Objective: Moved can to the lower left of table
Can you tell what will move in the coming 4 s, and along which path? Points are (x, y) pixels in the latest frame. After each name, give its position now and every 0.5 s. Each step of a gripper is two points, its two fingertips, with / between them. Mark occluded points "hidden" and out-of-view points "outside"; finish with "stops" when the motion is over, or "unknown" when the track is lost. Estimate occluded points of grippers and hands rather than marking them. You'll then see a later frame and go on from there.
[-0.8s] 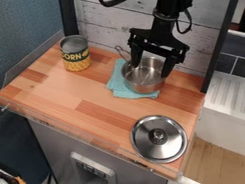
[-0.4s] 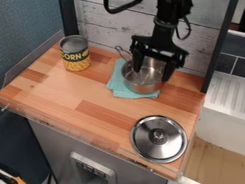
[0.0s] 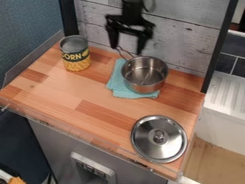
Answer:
yellow and green corn can: (75, 53) (75, 53) (76, 51) (80, 51) (81, 51) (81, 51) (81, 51) (81, 54) (79, 64)
black robot gripper: (114, 48)/(139, 54) (91, 35)/(112, 42) (80, 39)/(100, 46) (76, 35)/(97, 39) (76, 40)/(97, 45) (74, 34)/(96, 38) (76, 32)/(98, 36) (77, 36)/(99, 41) (74, 49)/(96, 54)

